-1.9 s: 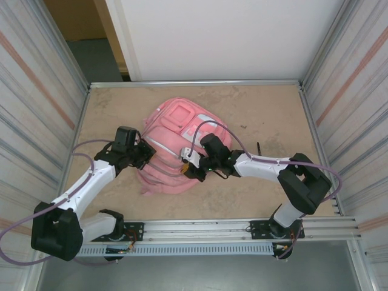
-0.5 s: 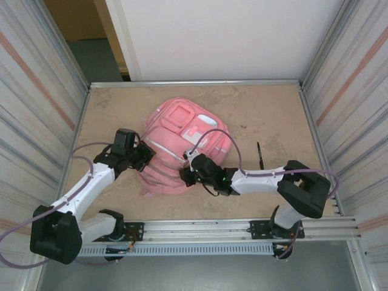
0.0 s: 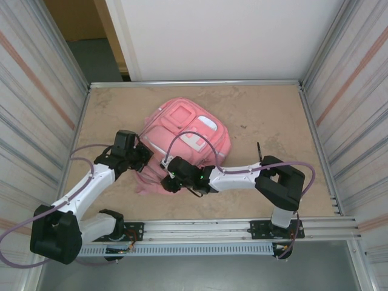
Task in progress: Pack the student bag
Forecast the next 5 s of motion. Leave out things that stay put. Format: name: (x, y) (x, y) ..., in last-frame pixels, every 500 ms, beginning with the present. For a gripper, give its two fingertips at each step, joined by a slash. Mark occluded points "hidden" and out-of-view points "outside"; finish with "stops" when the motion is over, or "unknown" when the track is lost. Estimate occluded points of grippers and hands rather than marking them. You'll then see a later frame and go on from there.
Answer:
pink backpack: (181, 147) (185, 148) (187, 151) (187, 152) (186, 152) (186, 152) (185, 153) (186, 155) (189, 155) (191, 154) (193, 153)
robot's left gripper: (154, 154)/(154, 154) (158, 162)/(159, 161) (163, 165)/(163, 165) (171, 168)/(176, 165) (175, 175)/(183, 174) (179, 176)/(186, 175) (178, 176)/(179, 175) (166, 174)/(167, 174) (153, 174)/(160, 171) (158, 174)/(163, 172) (166, 168)/(167, 168)
robot's right gripper: (161, 182)/(166, 178) (173, 190)/(177, 178) (189, 180)/(189, 166) (185, 171)/(185, 169) (184, 168)/(184, 166) (182, 168)/(182, 166) (181, 169)/(181, 168) (183, 171)/(183, 170) (191, 172)/(190, 171) (194, 169)/(194, 168) (195, 168)/(195, 167)

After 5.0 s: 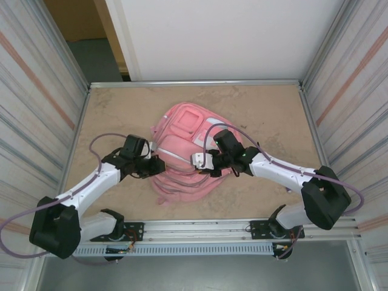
pink backpack: (193, 153) (192, 141) (190, 129) (191, 129) (191, 129) (192, 133) (194, 136) (195, 140) (197, 143) (199, 145) (202, 149)
robot's left gripper: (165, 168)/(167, 168) (159, 165)/(159, 165) (168, 173)/(168, 173) (154, 153)/(162, 150) (156, 150)/(166, 147) (162, 149)/(172, 146) (169, 150)/(176, 149) (172, 155)/(178, 155) (177, 160)/(178, 160) (172, 156)/(172, 156) (179, 161)/(179, 161)
robot's right gripper: (195, 168)/(195, 167) (199, 163)/(199, 162) (206, 145)/(207, 135) (188, 149)/(189, 138) (188, 147)/(188, 146) (190, 141)/(190, 139) (191, 145)/(191, 144) (195, 148)/(195, 147) (197, 151)/(197, 149) (201, 155)/(201, 153) (190, 168)/(191, 154)

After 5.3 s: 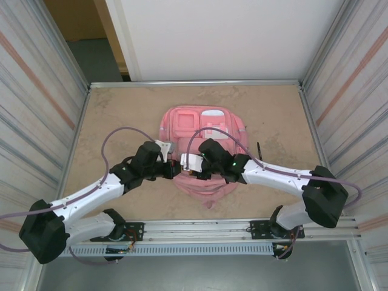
pink backpack: (203, 152) (203, 155) (203, 158) (202, 158) (203, 159) stops
robot's left gripper: (183, 166)/(183, 166) (168, 161)/(168, 161) (161, 155)/(166, 156) (173, 166)/(179, 176) (181, 173)/(185, 182) (177, 162)/(183, 174) (181, 168)/(185, 178) (184, 171)/(186, 175) (180, 162)/(180, 162) (179, 157)/(185, 170) (193, 161)/(194, 178)
robot's right gripper: (189, 169)/(189, 162) (191, 167)/(191, 166) (197, 174)/(197, 174) (201, 172)/(200, 172) (202, 174)/(202, 174) (203, 176)/(202, 175) (203, 176)/(202, 175) (202, 176)/(202, 175) (198, 169)/(198, 169) (203, 165)/(208, 141) (255, 137)/(275, 142)

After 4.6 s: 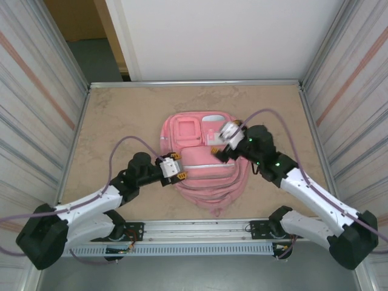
pink backpack: (206, 159) (206, 159) (206, 159) (206, 157) (204, 156) (202, 158) (201, 159) (201, 157) (201, 156) (198, 153) (199, 143)
black pen: hidden hidden (260, 156) (259, 157) (233, 144) hidden hidden hidden hidden (197, 146) (200, 135)
robot's left gripper: (183, 158)/(188, 172) (195, 165)/(195, 182) (197, 162)/(197, 175) (195, 163)/(195, 164) (192, 150)/(192, 151) (189, 149)/(189, 150) (188, 151)/(189, 152) (189, 154)/(190, 155) (189, 158)/(189, 159) (186, 145)/(187, 146) (188, 125)/(189, 126)
robot's right gripper: (212, 145)/(228, 126) (255, 145)/(271, 150) (256, 153)/(263, 154) (257, 154)/(258, 154) (234, 137)/(234, 136) (201, 169)/(201, 169) (202, 159)/(204, 150) (233, 137)/(253, 132) (247, 141)/(266, 151) (242, 145)/(262, 153) (242, 147)/(262, 155)

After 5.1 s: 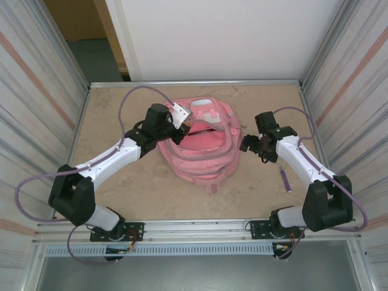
pink backpack: (199, 141) (198, 134) (192, 131) (178, 135) (175, 133) (180, 134) (189, 138) (191, 141) (191, 141) (191, 140) (194, 135)
black pen: (201, 132) (200, 123) (193, 118) (177, 116) (174, 113) (180, 113) (189, 115) (194, 127) hidden hidden hidden
purple marker: (285, 179) (285, 179) (285, 179) (285, 179) (285, 179) (285, 179) (285, 179) (285, 179) (283, 178) (266, 170) (238, 153)
robot's left gripper: (190, 124)/(191, 125) (199, 118)/(200, 119) (175, 100)/(176, 101) (158, 104)/(159, 105) (159, 100)/(161, 100) (159, 95)/(161, 96) (172, 99)/(173, 100) (190, 127)/(192, 128) (193, 136)/(194, 136) (193, 138)/(194, 139) (203, 143)/(204, 144)
robot's right gripper: (245, 148)/(265, 155) (261, 155)/(279, 168) (262, 155)/(280, 167) (246, 155)/(264, 164) (248, 150)/(266, 161) (282, 143)/(294, 160) (292, 167)/(300, 186) (290, 174)/(300, 192) (277, 174)/(287, 182) (269, 169)/(271, 170) (238, 150)/(239, 151)

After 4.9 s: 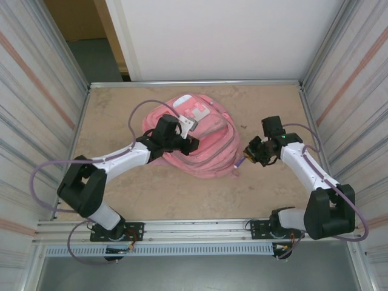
pink backpack: (193, 135) (197, 136) (197, 140) (197, 140) (197, 140) (197, 140) (196, 139) (188, 130) (187, 126) (189, 126) (188, 129)
purple marker: (244, 158) (214, 133) hidden hidden hidden hidden hidden hidden hidden hidden hidden
robot's left gripper: (201, 142)/(202, 142) (205, 138)/(206, 138) (199, 136)/(205, 139) (175, 149)/(184, 148) (181, 152)/(188, 149) (182, 151)/(182, 151) (183, 144)/(183, 144) (184, 144)/(184, 144) (185, 140)/(191, 136) (206, 123)/(213, 140) (205, 131)/(205, 132)
robot's right gripper: (245, 154)/(246, 155) (216, 129)/(216, 130) (218, 131)/(223, 139) (221, 153)/(229, 159) (212, 151)/(220, 155) (209, 152)/(217, 156) (196, 158)/(208, 161) (209, 145)/(216, 146) (213, 138)/(222, 138) (225, 127)/(234, 128) (220, 133)/(229, 135)

